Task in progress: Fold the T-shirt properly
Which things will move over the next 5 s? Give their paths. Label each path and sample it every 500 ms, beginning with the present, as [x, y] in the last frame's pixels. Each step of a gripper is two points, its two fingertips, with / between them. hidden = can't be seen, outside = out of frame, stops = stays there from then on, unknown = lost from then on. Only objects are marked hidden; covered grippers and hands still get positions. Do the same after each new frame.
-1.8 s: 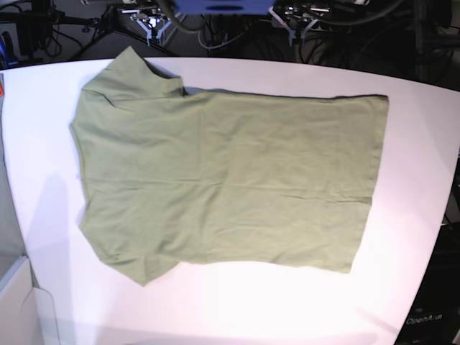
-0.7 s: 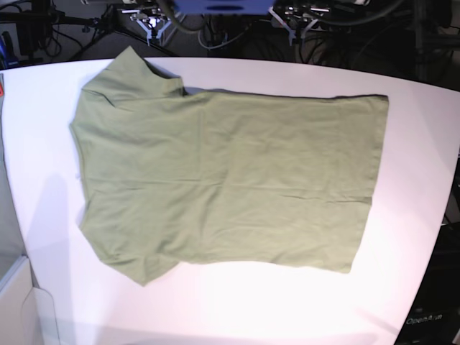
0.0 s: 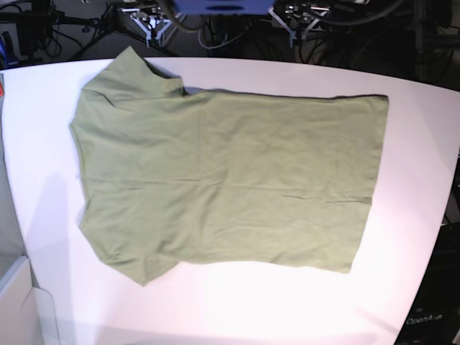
robot's left gripper: [289, 19]/[289, 19] [304, 24]/[303, 24] [310, 27]/[309, 27] [326, 3]/[325, 3] [332, 3]/[331, 3] [341, 26]/[340, 26] [349, 72]/[348, 72] [393, 94]/[392, 94] [401, 100]/[400, 100] stops
robot's right gripper: [163, 17]/[162, 17] [150, 17]/[149, 17] [132, 12]/[131, 12] [131, 2]/[130, 2] [120, 5]/[119, 5] [120, 13]/[108, 14] [114, 46]/[94, 48] [115, 60]/[96, 59] [106, 79]/[90, 76] [110, 84]/[99, 79] [102, 83]/[91, 77]

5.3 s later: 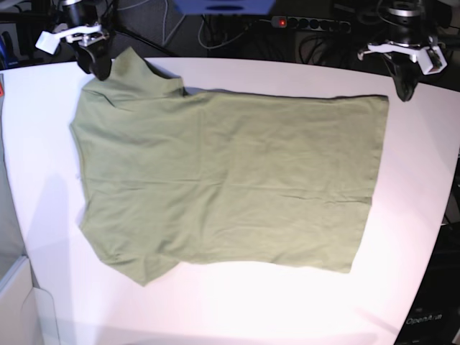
robot's left gripper: [400, 99]/[399, 100] [400, 99]/[399, 99] [400, 99]/[399, 100] [400, 99]/[399, 100] [400, 99]/[399, 99] [403, 104]/[398, 105] [412, 93]/[391, 97] [406, 99]/[386, 105] [388, 113]/[369, 117] [378, 113]/[377, 114] [383, 116]/[382, 116]
robot's right gripper: [101, 82]/[91, 75] [121, 79]/[110, 73] [121, 76]/[114, 72] [126, 77]/[124, 77] [127, 78]/[126, 77] [127, 78]/[126, 77] [125, 80]/[125, 80] [126, 80]/[125, 79] [126, 80]/[125, 79] [126, 80]/[125, 79] [120, 92]/[119, 92]

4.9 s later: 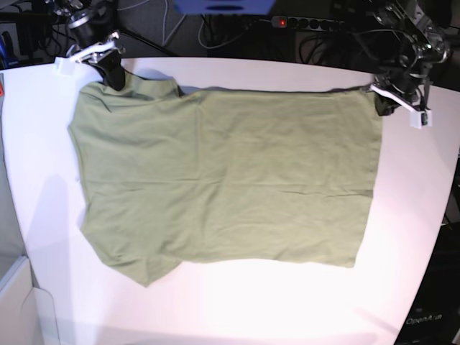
olive green T-shirt: [220, 174] [220, 175] [221, 180] [224, 181] stops
robot's left gripper: [381, 112]/[379, 112] [384, 124]/[382, 124] [383, 146]/[382, 146] [387, 178]/[386, 178] [397, 106]/[386, 106] [389, 104]/[370, 106] [380, 105]/[372, 107] [374, 112]/[373, 112] [365, 118]/[363, 118] [362, 124]/[361, 124] [372, 143]/[370, 143]
robot's right gripper: [120, 92]/[119, 92] [121, 114]/[120, 114] [130, 145]/[129, 145] [134, 176]/[133, 176] [140, 168]/[139, 168] [139, 168]/[138, 168] [139, 168]/[138, 168] [139, 169]/[138, 169] [139, 169]/[138, 169] [139, 175]/[138, 175] [142, 182]/[141, 182]

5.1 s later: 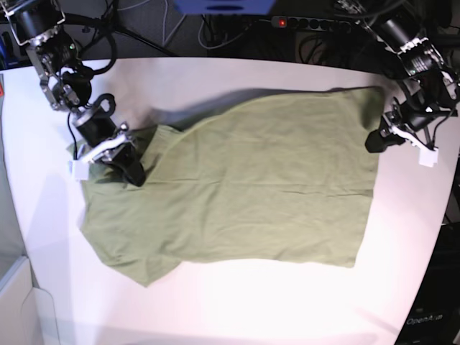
olive green T-shirt: [225, 183] [225, 184] [225, 184] [224, 185] [225, 184] [224, 184] [224, 185] [222, 188] [220, 191] [219, 194] [219, 196]
robot's left gripper: [372, 147]/[370, 148] [379, 126]/[378, 127] [386, 101]/[384, 101] [382, 104]/[368, 106] [379, 105]/[366, 108] [364, 107]/[361, 107] [369, 109]/[368, 109] [364, 141]/[363, 141] [341, 163]/[340, 163] [353, 188]/[353, 189] [392, 189]/[392, 189]
robot's right gripper: [141, 186]/[140, 186] [140, 189]/[139, 189] [141, 186]/[140, 186] [141, 186]/[140, 186] [141, 186]/[140, 186] [141, 186]/[140, 186] [141, 186]/[140, 186] [140, 195]/[140, 195] [136, 199]/[136, 199] [133, 205]/[132, 205] [131, 204]/[130, 204]

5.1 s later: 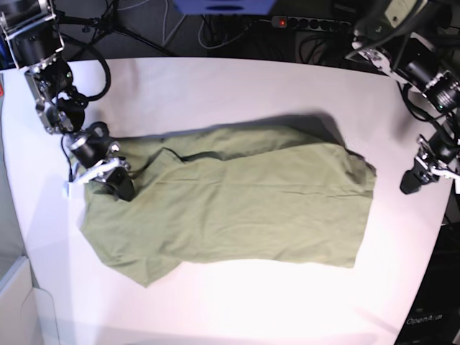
olive green T-shirt: [219, 197] [219, 197] [219, 197] [219, 197] [219, 197] [219, 197] [219, 197] [219, 199] [220, 201] [221, 206] [221, 209]
robot's left gripper: [404, 190]/[403, 191] [401, 189]/[400, 189] [402, 150]/[401, 149] [360, 171]/[333, 153] [364, 173]/[339, 152] [347, 171]/[324, 149] [345, 172]/[323, 149] [338, 174]/[335, 171] [348, 188]/[346, 187] [350, 197]/[349, 196] [358, 209]/[356, 207]
robot's right gripper: [131, 203]/[130, 203] [138, 192]/[137, 192] [137, 187]/[136, 187] [139, 188]/[138, 188] [139, 188]/[138, 188] [139, 188]/[138, 188] [138, 188]/[137, 188] [138, 189]/[137, 188] [138, 193]/[137, 192] [133, 209]/[132, 209] [124, 228]/[123, 228]

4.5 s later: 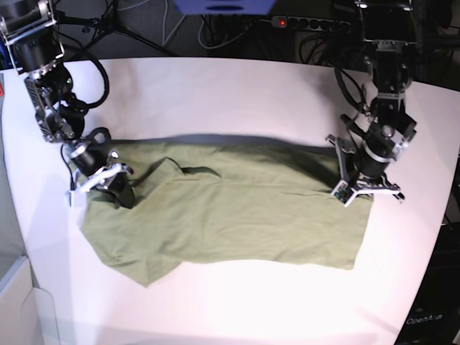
robot's left gripper: [350, 197]/[349, 196] [358, 209]/[356, 207] [358, 209]/[357, 208] [366, 217]/[349, 200] [353, 201]/[341, 187] [344, 177]/[343, 175] [345, 194]/[344, 193] [356, 232]/[354, 231] [376, 193]/[370, 187] [360, 180]/[346, 168] [370, 180]/[354, 170]
robot's right gripper: [133, 209]/[132, 209] [124, 228]/[123, 228] [121, 228]/[120, 228] [131, 219]/[118, 216] [133, 189]/[131, 189] [137, 189]/[135, 189] stops

